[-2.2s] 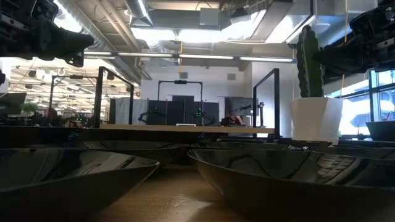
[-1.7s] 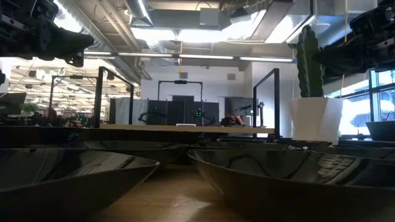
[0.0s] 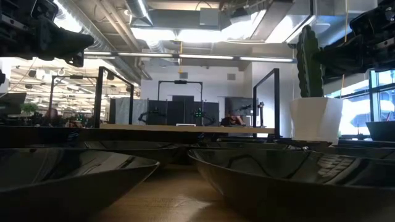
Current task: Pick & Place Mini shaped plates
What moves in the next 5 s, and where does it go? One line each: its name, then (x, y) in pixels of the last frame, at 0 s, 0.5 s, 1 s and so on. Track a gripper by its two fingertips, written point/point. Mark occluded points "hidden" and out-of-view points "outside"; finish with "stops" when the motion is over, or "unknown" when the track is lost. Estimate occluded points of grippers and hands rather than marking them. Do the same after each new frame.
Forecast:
robot's left gripper: (93, 41)/(92, 41) (93, 41)/(92, 41) (93, 41)/(92, 41) (93, 41)/(92, 41) (93, 41)/(92, 41) (93, 41)/(92, 41) (93, 41)/(92, 41) (93, 41)/(92, 41) outside (99, 8)/(98, 7) (109, 42)/(109, 41)

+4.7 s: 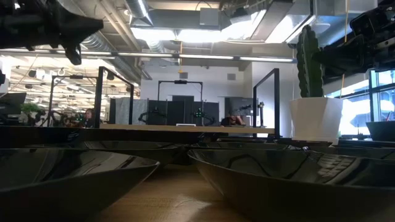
robot's left gripper: (104, 27)/(104, 27) (110, 45)/(110, 45) outside (108, 44)/(108, 44) (108, 44)/(108, 44) (108, 44)/(108, 44) (108, 44)/(108, 44) (108, 44)/(108, 44) outside outside outside

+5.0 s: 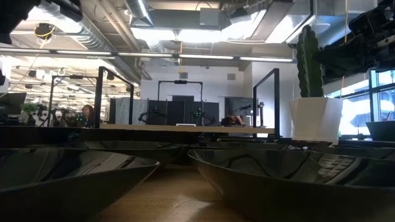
robot's left gripper: outside outside (108, 42)/(107, 42) (107, 38)/(107, 38) (108, 37)/(108, 36) (109, 56)/(109, 56) (95, 72)/(91, 70) (62, 105)/(36, 101) (57, 133)/(29, 135) (54, 140)/(28, 143) (35, 142)/(27, 143)

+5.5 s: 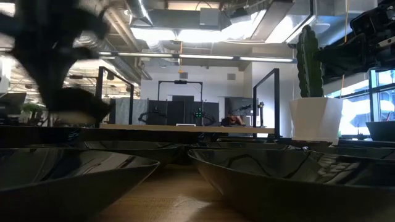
small black square dish: (78, 105) (106, 104) (135, 102) (138, 118) stops
robot's left gripper: (61, 97)/(61, 97) (136, 79)/(136, 79) (136, 102)/(136, 102) (132, 123)/(132, 123) (132, 120)/(132, 121) (148, 91)/(145, 95) (144, 14)/(143, 13) (135, 2)/(135, 1) outside outside (142, 16)/(142, 16)
robot's right gripper: (312, 62)/(311, 62) (312, 62)/(311, 62) (312, 62)/(311, 62) (312, 62)/(311, 62) (312, 62)/(311, 62) (312, 62)/(311, 62) (312, 62)/(311, 62) (311, 64)/(311, 64) (310, 53)/(309, 53) stops

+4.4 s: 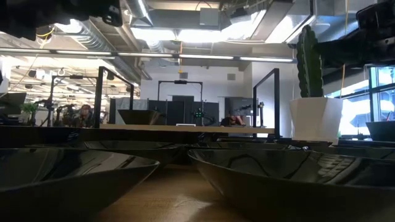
robot's left gripper: outside (142, 15)/(142, 15) (143, 17)/(143, 17) stops
robot's right gripper: (310, 54)/(309, 55) (310, 55)/(309, 56) (310, 54)/(309, 54) (311, 48)/(310, 48) (311, 48)/(310, 49) (311, 50)/(311, 51) (311, 50)/(311, 51) (307, 41)/(306, 41) (293, 62)/(293, 62) stops

